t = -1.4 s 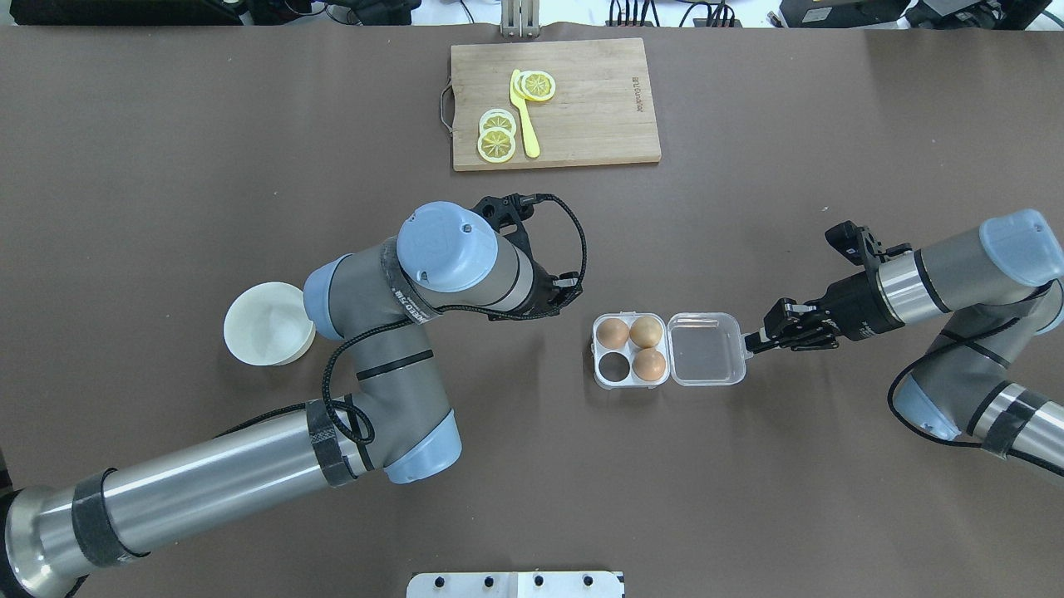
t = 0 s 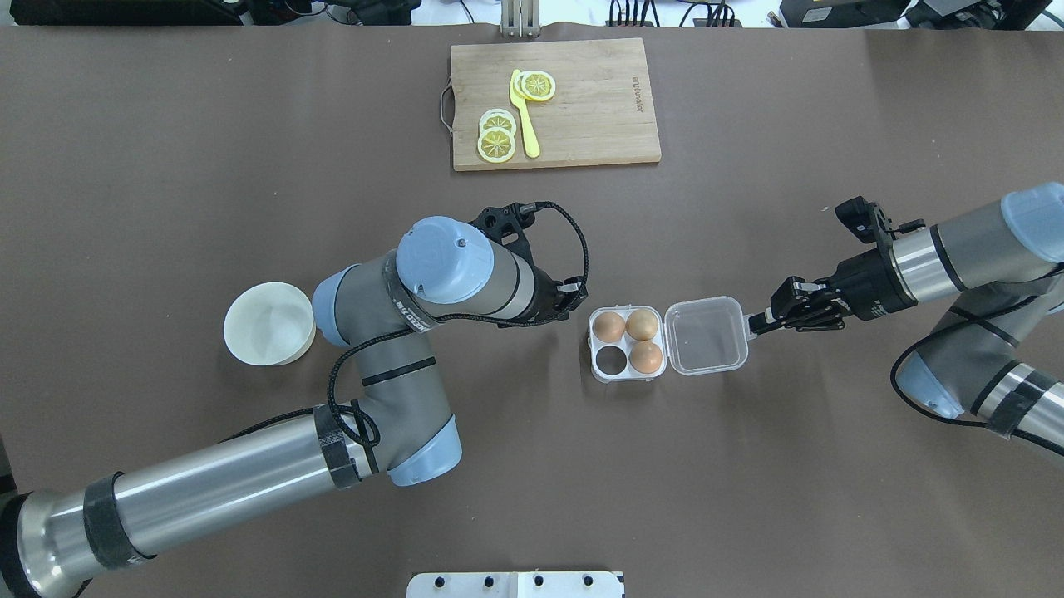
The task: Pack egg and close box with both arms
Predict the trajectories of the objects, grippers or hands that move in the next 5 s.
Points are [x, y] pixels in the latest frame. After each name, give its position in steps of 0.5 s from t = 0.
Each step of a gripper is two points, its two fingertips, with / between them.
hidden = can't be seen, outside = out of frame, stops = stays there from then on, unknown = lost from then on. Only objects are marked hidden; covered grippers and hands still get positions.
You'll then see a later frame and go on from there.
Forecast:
clear plastic egg box: [668, 339] [667, 337] [666, 335] [664, 332] [661, 329] [660, 327] [657, 325] [654, 322] [648, 319] [642, 319] [639, 319]
robot's left gripper: [568, 314]/[568, 314] [577, 322]/[577, 322] [578, 325]/[578, 325] stops
robot's right gripper: [750, 327]/[751, 328] [749, 326]/[750, 326] [746, 321]/[746, 321] [741, 312]/[742, 313] [737, 307]/[738, 307] [732, 303]/[732, 304] [722, 297]/[722, 297] [709, 289]/[709, 290] [689, 283]/[689, 283] [675, 283]/[675, 284] [664, 279]/[665, 279]

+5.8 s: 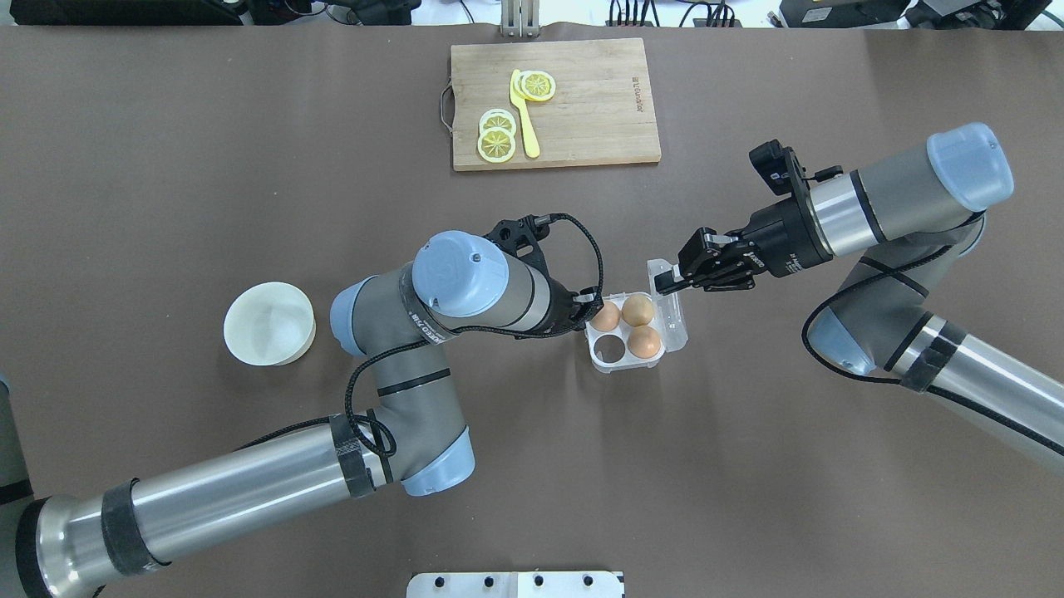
clear plastic egg box: [637, 321] [631, 321] [627, 321] [624, 321] [623, 321] [619, 322] [611, 325] [603, 328] [595, 329] [586, 330] [580, 331]
robot's left gripper: [585, 323]/[585, 323] [579, 320]/[579, 320] [572, 324]/[572, 324] [568, 324]/[568, 324] [563, 309]/[563, 309] [556, 294]/[556, 294] [557, 292]/[557, 292] [556, 292]/[556, 292] [553, 288]/[553, 288] [546, 288]/[546, 288] [539, 288]/[539, 288]
robot's right gripper: [656, 287]/[657, 287] [656, 287]/[657, 287] [656, 287]/[656, 287] [657, 287]/[658, 287] [656, 287]/[657, 288] [652, 291]/[653, 292] [644, 300]/[645, 300] [638, 302]/[639, 302] [629, 305]/[629, 305] [623, 305]/[624, 305] [607, 309]/[610, 311]

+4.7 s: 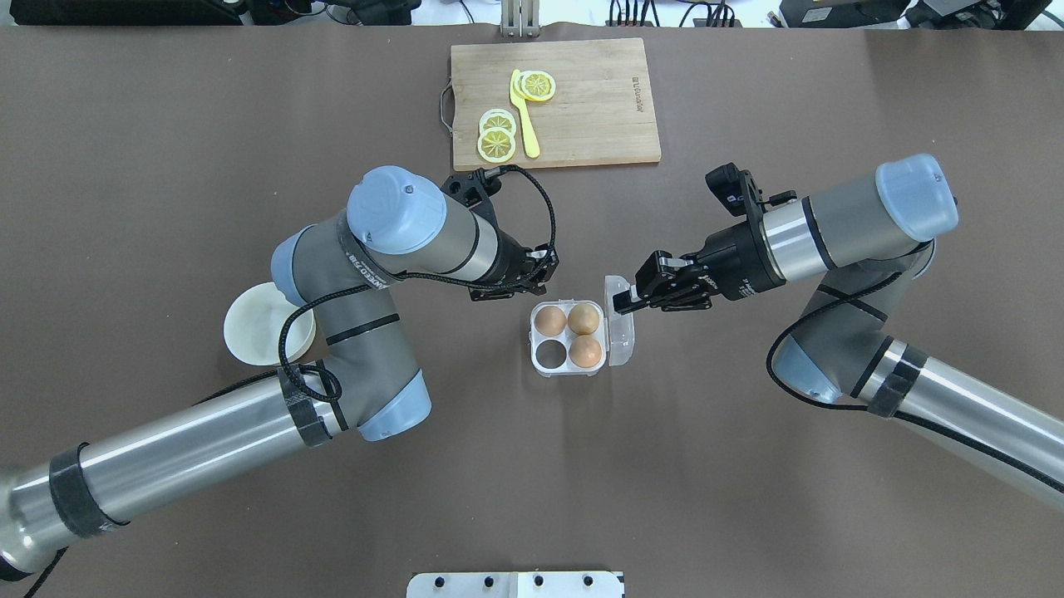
robot's left gripper: [544, 288]/[544, 288] [538, 288]/[538, 288] [533, 282]/[533, 282] [520, 275]/[520, 275] [502, 263]/[502, 263] [487, 258]/[487, 258] [485, 261]/[485, 261] [485, 262]/[485, 262] [490, 274]/[490, 274] [508, 321]/[508, 321] [489, 325]/[489, 325]
robot's right gripper: [616, 306]/[617, 306] [603, 310]/[610, 314] [592, 305]/[604, 312] [579, 303]/[592, 310] [562, 310]/[575, 317] [534, 331]/[549, 338] [486, 345]/[523, 361] [471, 342]/[518, 362] [474, 336]/[522, 357] [492, 304]/[539, 327] [491, 301]/[538, 325]

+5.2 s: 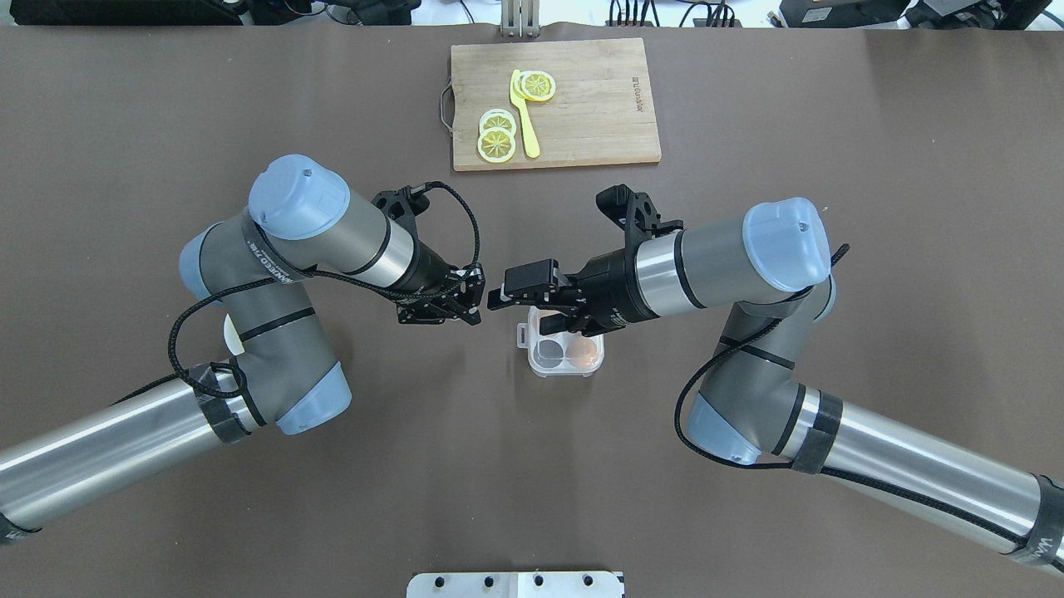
robot's left gripper: [480, 319]/[480, 319] [477, 316]/[477, 316] [476, 312]/[476, 312] [476, 311]/[476, 311] [466, 280]/[466, 280] [376, 210]/[389, 200] [183, 168]/[231, 136] outside/[42, 88] outside outside outside
robot's right gripper: [492, 301]/[540, 325] [526, 276]/[572, 302] [517, 294]/[565, 320] [511, 293]/[560, 319] [514, 291]/[563, 317] [536, 273]/[584, 300] [662, 201]/[706, 224] [820, 171]/[866, 179] [951, 197]/[1002, 192] outside outside

